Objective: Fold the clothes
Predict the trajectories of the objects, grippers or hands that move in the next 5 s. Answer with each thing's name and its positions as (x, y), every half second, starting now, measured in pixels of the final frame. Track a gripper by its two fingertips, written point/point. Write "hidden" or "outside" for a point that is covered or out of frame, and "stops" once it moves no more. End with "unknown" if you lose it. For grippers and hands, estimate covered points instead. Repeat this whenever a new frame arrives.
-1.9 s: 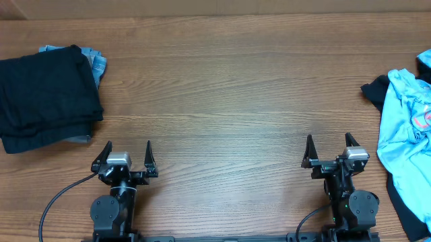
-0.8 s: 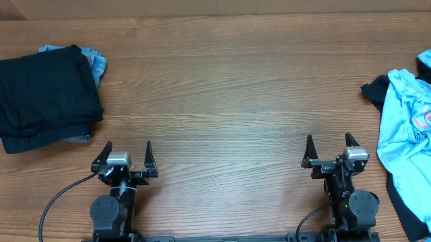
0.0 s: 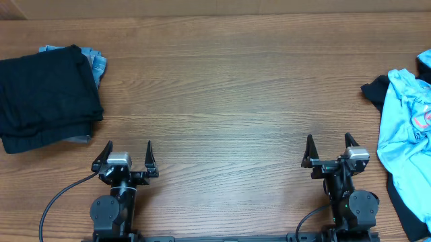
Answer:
light blue printed T-shirt: (412, 138) (412, 138) (412, 138) (412, 138) (415, 132) (421, 123) (398, 114) (333, 106) (296, 109) (279, 121) (279, 121)
black garment with white tag: (408, 148) (408, 148) (408, 148) (408, 148) (407, 145) (406, 141) (404, 134) (400, 126) (394, 122) (387, 121) (387, 121)
robot's left gripper: (112, 143)/(149, 142) (114, 142)/(150, 141) (112, 131)/(149, 126) (114, 130)/(150, 125) (114, 130)/(150, 125) (114, 130)/(150, 124) (114, 128)/(150, 123) (114, 128)/(150, 123) (110, 118)/(148, 114) (163, 95)/(196, 99) (184, 78)/(211, 82)
robot's right gripper: (310, 136)/(345, 135) (324, 122)/(363, 123) (331, 67)/(369, 74) (403, 88)/(427, 104) (395, 90)/(413, 103) (402, 95)/(403, 95) (286, 32)/(287, 32) (236, 86)/(237, 86) (206, 115)/(217, 103) (362, 84)/(378, 94) (358, 87)/(375, 97)

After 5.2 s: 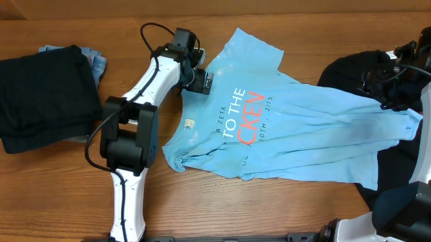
light blue printed T-shirt: (279, 121) (241, 113) (224, 109) stops
black garment with white tag: (387, 121) (383, 121) (380, 120) (380, 118) (395, 140) (405, 155) stops
robot's left gripper: (182, 83)/(208, 87) (132, 56)/(132, 56) (137, 91)/(158, 85) (144, 98)/(167, 94) (148, 101)/(171, 97) (139, 94)/(163, 90) (138, 118)/(167, 120) (133, 127)/(152, 131) (133, 127)/(151, 130) (135, 125)/(143, 127) (142, 135)/(142, 135)
robot's right gripper: (358, 87)/(375, 97) (358, 86)/(375, 96) (351, 104)/(353, 105) (347, 99)/(350, 101) outside (376, 66)/(391, 75) (331, 130)/(347, 139) (325, 139)/(341, 148) stops

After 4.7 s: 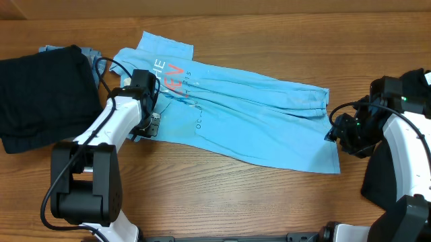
light blue printed T-shirt: (226, 108) (225, 109) (223, 109) (220, 109) (210, 109) (201, 108) (204, 36) (226, 46) (255, 86) (251, 86) (245, 82)
robot's left gripper: (136, 130)/(145, 131) (139, 128)/(139, 128) (123, 124)/(123, 124) (123, 124)/(123, 124) (124, 118)/(124, 118) (54, 74)/(54, 74) outside (130, 48)/(130, 48) (169, 134)/(169, 134) (163, 166)/(163, 166) (141, 114)/(142, 114)
robot's right gripper: (325, 139)/(341, 148) (327, 136)/(345, 147) (316, 162)/(334, 176) (320, 162)/(335, 177) (344, 129)/(344, 129) outside outside (386, 45)/(386, 45) (381, 126)/(381, 126) (367, 151)/(367, 151) (369, 107)/(369, 107)

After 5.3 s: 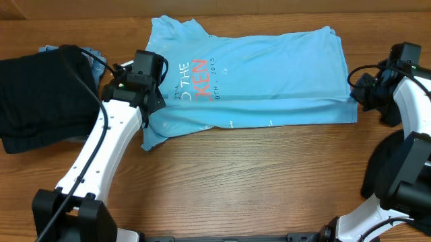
light blue printed T-shirt: (242, 79) (242, 79) (242, 79) (242, 79) (242, 79) (242, 79) (242, 79) (242, 79) (242, 80) (236, 86) (234, 91)
robot's left gripper: (138, 104)/(139, 104) (130, 112)/(148, 106) (143, 161)/(164, 154) (148, 151)/(148, 151) (141, 151)/(152, 147) (155, 151)/(155, 151) (139, 155)/(157, 149) (138, 151)/(161, 143) (145, 146)/(157, 142) (129, 151)/(129, 151) (119, 154)/(124, 152)
robot's right gripper: (356, 99)/(356, 99) (354, 96)/(366, 103) (348, 110)/(359, 116) (347, 114)/(358, 120) (348, 112)/(358, 119) (347, 109)/(356, 115) (339, 115)/(348, 121) (338, 116)/(347, 122) (337, 116)/(346, 121) (337, 116)/(346, 121) (337, 112)/(346, 117)

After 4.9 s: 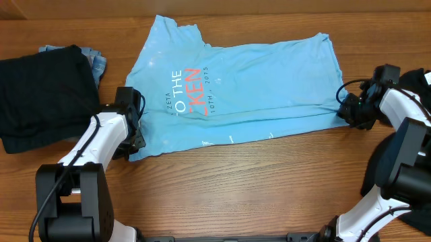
light blue printed T-shirt: (234, 91) (234, 91) (233, 91) (233, 92) (234, 93) (234, 94) (236, 109) (239, 113) stops
robot's left gripper: (119, 154)/(124, 152) (120, 153)/(125, 151) (141, 125)/(146, 123) (143, 159)/(153, 156) (139, 147)/(150, 145) (145, 139)/(159, 135) (143, 160)/(155, 157) (134, 152)/(149, 148) (139, 53)/(168, 52) (140, 55)/(162, 52) (168, 61)/(174, 61)
robot's right gripper: (337, 115)/(346, 121) (335, 84)/(343, 89) (343, 106)/(353, 112) (343, 143)/(356, 149) (358, 99)/(371, 107) (332, 114)/(343, 121) (336, 145)/(348, 152) (356, 113)/(371, 122) (349, 88)/(364, 96) stops

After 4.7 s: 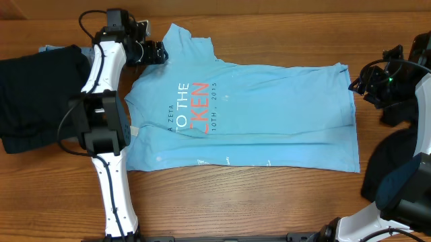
light blue printed T-shirt: (239, 113) (239, 114) (239, 114) (239, 114) (241, 113) (241, 119) (241, 131) (242, 133) stops
robot's left gripper: (147, 59)/(168, 56) (167, 65)/(170, 65) (165, 71)/(166, 71) (165, 71)/(166, 71) (165, 73)/(165, 73) (143, 63)/(143, 63) (146, 94)/(146, 94) (147, 128)/(147, 128) (142, 129)/(149, 127) (138, 113)/(150, 109) (144, 103)/(156, 98)
robot's right gripper: (349, 89)/(364, 97) (357, 73)/(369, 79) (330, 66)/(341, 71) (332, 62)/(343, 67) (334, 72)/(334, 72) (356, 84)/(356, 84) (364, 109)/(364, 109) (370, 117)/(372, 118) (349, 110)/(355, 113) (356, 115)/(365, 121) (355, 117)/(364, 122)

